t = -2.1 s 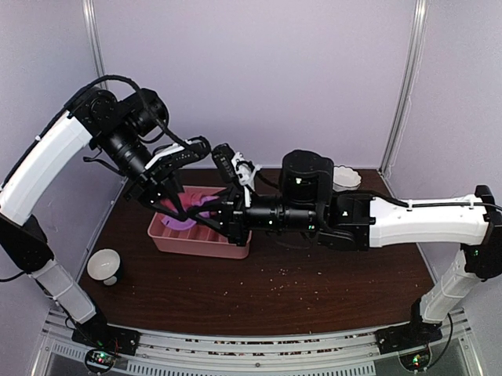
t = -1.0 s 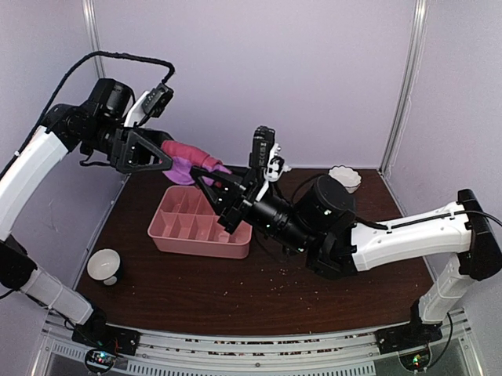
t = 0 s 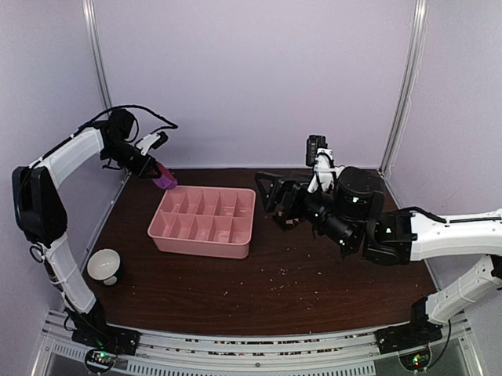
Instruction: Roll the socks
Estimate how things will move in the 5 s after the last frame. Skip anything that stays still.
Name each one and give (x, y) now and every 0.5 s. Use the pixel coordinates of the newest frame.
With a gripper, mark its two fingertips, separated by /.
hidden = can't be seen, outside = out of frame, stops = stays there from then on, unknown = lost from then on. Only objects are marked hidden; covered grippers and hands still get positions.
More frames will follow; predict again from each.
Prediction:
rolled pink and purple sock: (163, 177) (167, 181) (170, 188) (170, 195) (171, 198) (171, 201) stops
left gripper: (158, 176)/(163, 170) (162, 181)/(168, 175) (165, 188)/(171, 182) (166, 194)/(173, 189) (166, 197)/(174, 193) (167, 200)/(175, 195) (169, 202)/(179, 197) (173, 203)/(186, 199) (173, 189)/(182, 186) (129, 174)/(139, 164) (154, 207)/(159, 204)
right gripper: (256, 175)/(276, 177) (259, 199)/(275, 199) (260, 211)/(274, 209) (261, 216)/(275, 213) (263, 220)/(277, 217) (265, 224)/(279, 221) (266, 227)/(280, 224) (265, 228)/(279, 225) (271, 224)/(283, 222) (293, 208)/(303, 209) (271, 225)/(286, 227)

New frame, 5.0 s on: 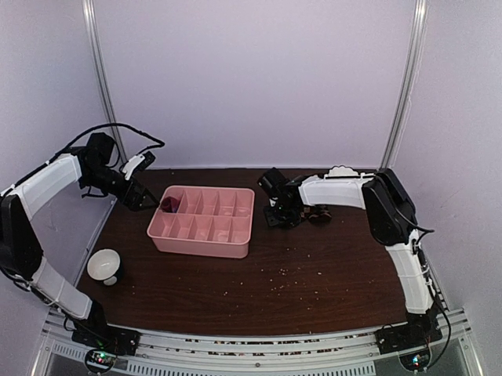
brown argyle sock: (303, 215) (303, 215) (303, 215) (307, 212) (301, 216) (294, 161) (286, 247) (278, 264) (277, 270) stops
left gripper: (154, 208)/(159, 204) (165, 210)/(169, 206) (155, 207)/(159, 203) (161, 224)/(165, 221) (171, 240)/(173, 222) (173, 240)/(173, 222) (176, 249)/(179, 229) (193, 285)/(203, 262) (222, 303)/(225, 285) (243, 304)/(253, 291) (259, 308)/(264, 299)
right gripper: (271, 225)/(286, 227) (271, 221)/(285, 223) (275, 222)/(285, 224) (289, 196)/(295, 200) (305, 185)/(309, 191) (304, 141)/(308, 147) (276, 265)/(282, 270) (265, 288)/(271, 294) (264, 307)/(271, 313) stops

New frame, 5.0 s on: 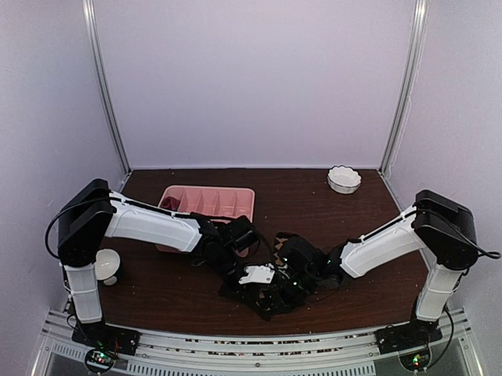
left gripper: (260, 309)/(264, 299) (260, 309)/(265, 300) (260, 309)/(265, 301) (260, 308)/(265, 301) (260, 303)/(264, 299) (260, 301)/(264, 297) (261, 299)/(266, 295) (258, 298)/(263, 295) (238, 299)/(244, 295) (243, 304)/(254, 299) (246, 308)/(258, 302)
right gripper: (263, 310)/(269, 315) (262, 311)/(269, 315) (262, 311)/(268, 316) (264, 309)/(270, 314) (271, 308)/(281, 318) (276, 314)/(293, 333) (275, 307)/(286, 332) (274, 305)/(283, 329) (273, 303)/(285, 319) (271, 302)/(277, 313) (270, 302)/(273, 311)

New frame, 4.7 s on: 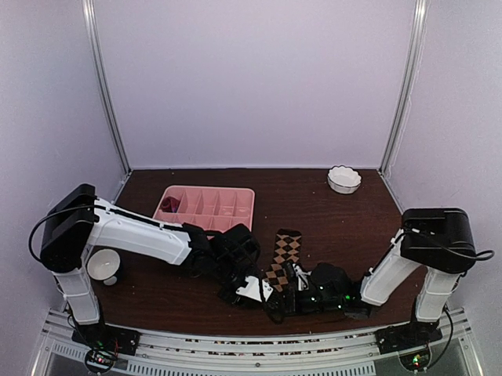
brown argyle sock: (281, 266) (281, 266) (279, 268) (278, 271) (277, 271) (277, 270) (278, 268) (278, 268) (278, 268) (272, 269) (263, 273)
left gripper: (246, 306)/(258, 300) (246, 309)/(258, 303) (250, 309)/(260, 303) (256, 308)/(262, 303) (258, 307)/(263, 302) (256, 303)/(262, 299) (254, 298)/(260, 295) (253, 296)/(259, 293) (252, 296)/(258, 292) (246, 300)/(253, 297) (242, 302)/(249, 299)
right gripper: (271, 302)/(274, 311) (270, 302)/(273, 311) (292, 290)/(299, 305) (319, 276)/(330, 298) (326, 279)/(339, 302) (301, 297)/(311, 315) (276, 315)/(282, 329) (267, 321)/(272, 333) (266, 318)/(272, 332) (265, 313)/(274, 331) (269, 317)/(290, 336)

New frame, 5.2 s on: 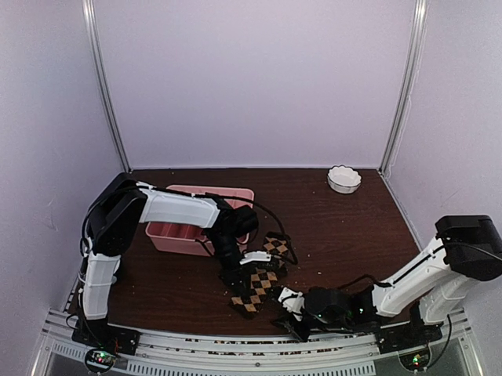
brown argyle sock: (262, 276) (272, 270) (278, 267) (278, 267) (278, 266) (278, 264) (278, 259) stops
left gripper: (243, 299)/(249, 296) (259, 291)/(265, 287) (269, 287)/(274, 283) (268, 267)/(272, 263) (265, 269)/(270, 265) (245, 283)/(251, 278) (242, 305)/(253, 293) (246, 301)/(257, 294) (246, 304)/(258, 297) (246, 304)/(258, 297) (241, 306)/(255, 300)
right gripper: (272, 322)/(298, 339) (286, 289)/(301, 312) (289, 291)/(304, 311) (285, 315)/(300, 332) (273, 313)/(293, 331) (274, 311)/(291, 327) (264, 294)/(274, 302) stops

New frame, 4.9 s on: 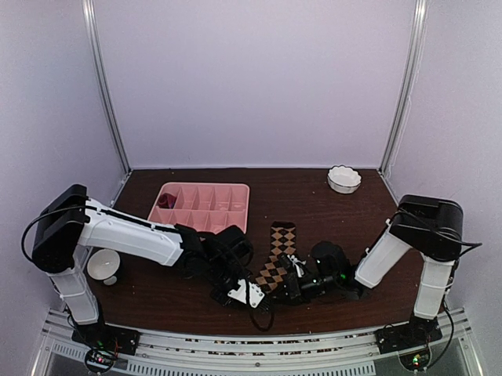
brown argyle sock: (278, 259) (278, 259) (279, 260) (280, 262) (277, 270) (276, 273) stops
left gripper: (241, 306)/(254, 300) (246, 307)/(259, 300) (252, 304)/(263, 297) (261, 296)/(268, 291) (256, 307)/(261, 303) (255, 309)/(261, 305) (255, 308)/(261, 305) (254, 308)/(260, 306) (253, 310)/(259, 307) (250, 306)/(257, 303) (240, 307)/(249, 298)
right gripper: (267, 295)/(271, 302) (269, 295)/(274, 302) (272, 295)/(277, 303) (273, 297)/(280, 305) (285, 304)/(303, 317) (297, 306)/(311, 325) (278, 320)/(290, 335) (264, 329)/(275, 342) (266, 325)/(277, 340) (270, 316)/(276, 330) (269, 312)/(277, 321)

